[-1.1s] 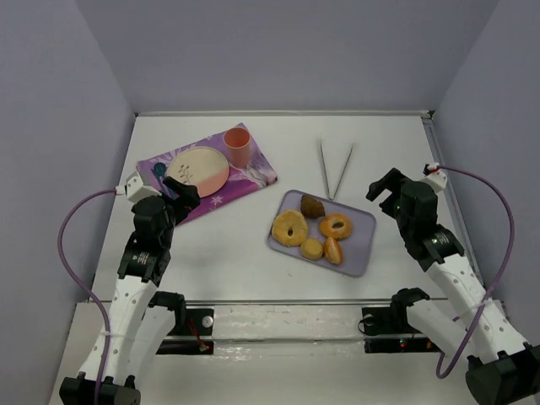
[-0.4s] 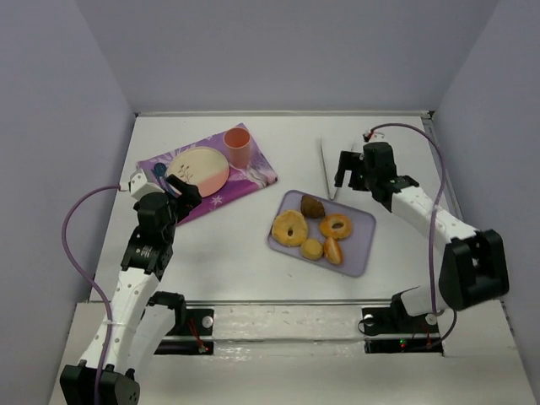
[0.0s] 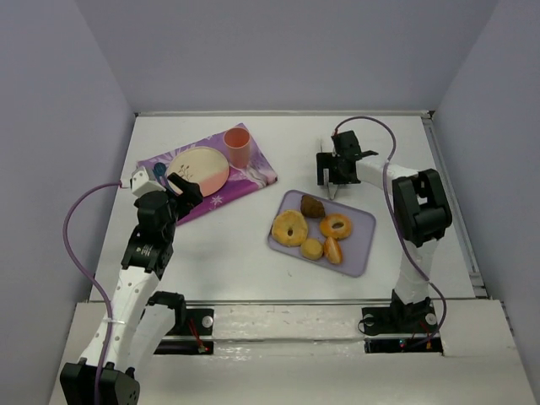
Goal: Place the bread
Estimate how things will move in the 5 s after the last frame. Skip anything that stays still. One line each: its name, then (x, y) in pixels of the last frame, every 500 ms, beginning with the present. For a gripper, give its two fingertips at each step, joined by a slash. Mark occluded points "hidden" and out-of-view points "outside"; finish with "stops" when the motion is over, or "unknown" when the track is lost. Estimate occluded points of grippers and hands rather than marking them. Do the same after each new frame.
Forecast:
metal tongs: (335, 170) (334, 169) (337, 178) (346, 199) (342, 227) (340, 229) (329, 219) (305, 202) (252, 177) (228, 177) (232, 174)
dark brown croissant: (312, 207) (312, 207) (312, 207) (312, 207) (312, 207) (312, 207) (304, 200) (272, 180) (221, 160) (197, 165) (193, 173)
robot's right gripper: (321, 182)/(346, 181) (323, 170)/(346, 171) (340, 170)/(345, 170) (340, 204)/(347, 203) (337, 232)/(351, 230) (334, 234)/(351, 232) (335, 229)/(343, 229) (319, 207)/(327, 205) (243, 175)/(250, 171) (226, 189)/(237, 182) (225, 184)/(239, 174)

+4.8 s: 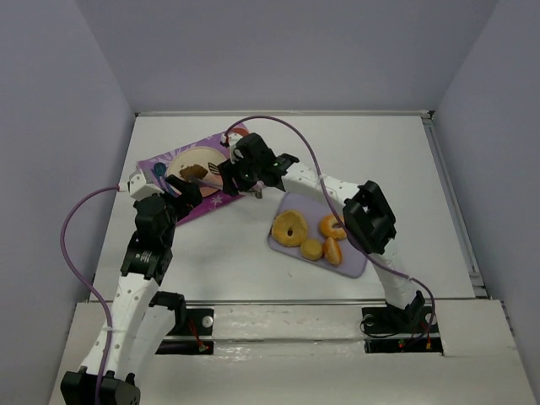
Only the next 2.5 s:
metal tongs: (226, 181) (238, 165) (309, 149) (327, 157) (324, 165) (323, 167)
robot's right gripper: (224, 191)/(237, 182) (231, 173)/(245, 162) (306, 157)/(323, 154) (318, 166)/(336, 167) (319, 158)/(345, 160) (350, 175)/(377, 183)

